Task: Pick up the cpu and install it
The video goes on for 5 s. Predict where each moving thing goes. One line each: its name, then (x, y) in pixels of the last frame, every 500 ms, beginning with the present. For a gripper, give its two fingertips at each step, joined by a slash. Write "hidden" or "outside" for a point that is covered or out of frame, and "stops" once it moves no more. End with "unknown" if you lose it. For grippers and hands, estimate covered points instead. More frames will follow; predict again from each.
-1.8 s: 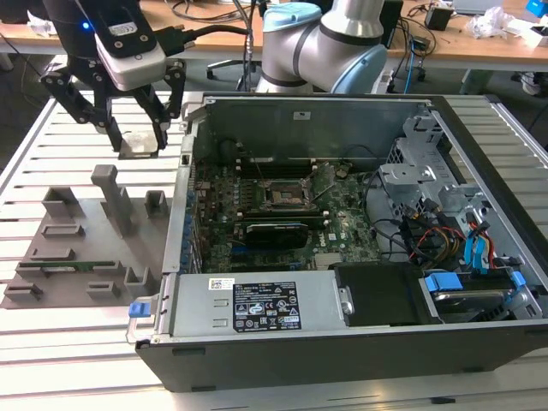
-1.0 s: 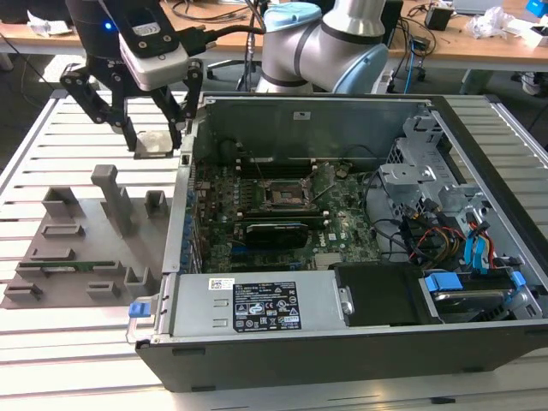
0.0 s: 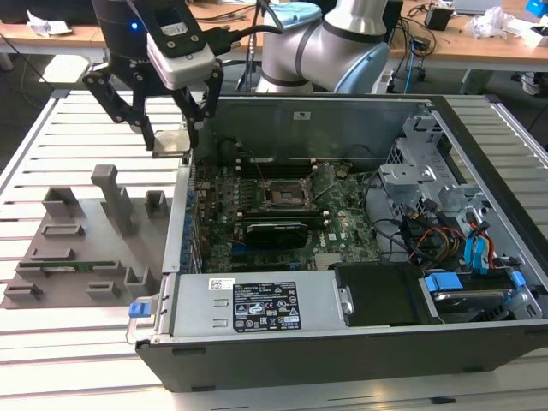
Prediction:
silver square CPU chip: (171, 144) (182, 143) (191, 142) (204, 141) (216, 140) (226, 139) (234, 139) (241, 139) (248, 139) (256, 138) (265, 136)
gripper: (194, 148)/(158, 150) (202, 147)/(166, 149) (212, 146)/(176, 149) (220, 146)/(184, 148) (235, 144)/(201, 146) (244, 142)/(210, 144) (252, 142)/(218, 144) (258, 142)/(224, 144) (265, 143)/(231, 145) (272, 141)/(240, 143) (280, 139)/(247, 141)

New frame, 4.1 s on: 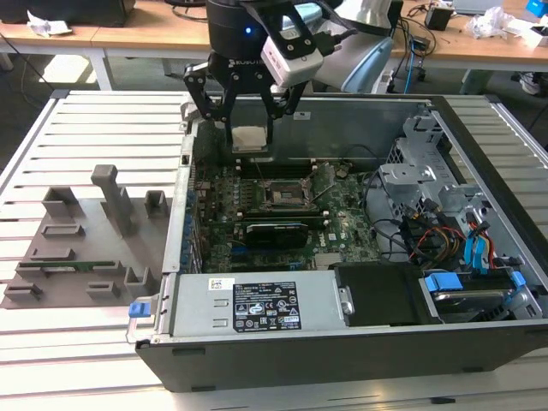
silver square CPU chip: (249, 140) (258, 138) (266, 136) (275, 134) (279, 137) (284, 140) (288, 142) (293, 145) (294, 149) (294, 153) (294, 157)
gripper: (267, 142)/(234, 144) (274, 141)/(241, 143) (281, 139)/(249, 141) (290, 137)/(258, 139) (299, 137)/(268, 139) (304, 140)/(273, 142) (306, 143)/(276, 145) (307, 146)/(277, 148) (308, 149)/(279, 151) (308, 155)/(279, 157) (307, 158)/(278, 160)

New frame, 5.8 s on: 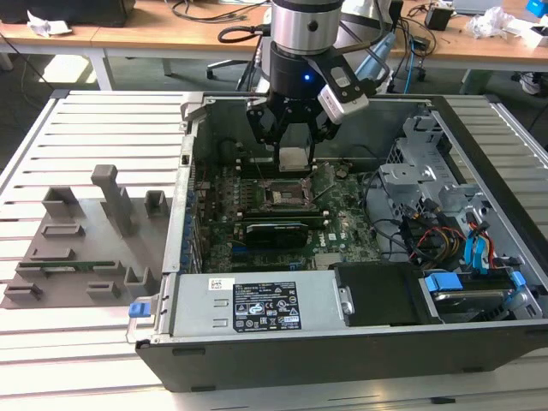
gripper: (306, 161)/(278, 163) (306, 163)/(278, 165) (306, 165)/(278, 167) (305, 167)/(277, 169) (305, 169)/(277, 171) (304, 172)/(277, 174) (304, 172)/(277, 174) (305, 171)/(278, 173) stops

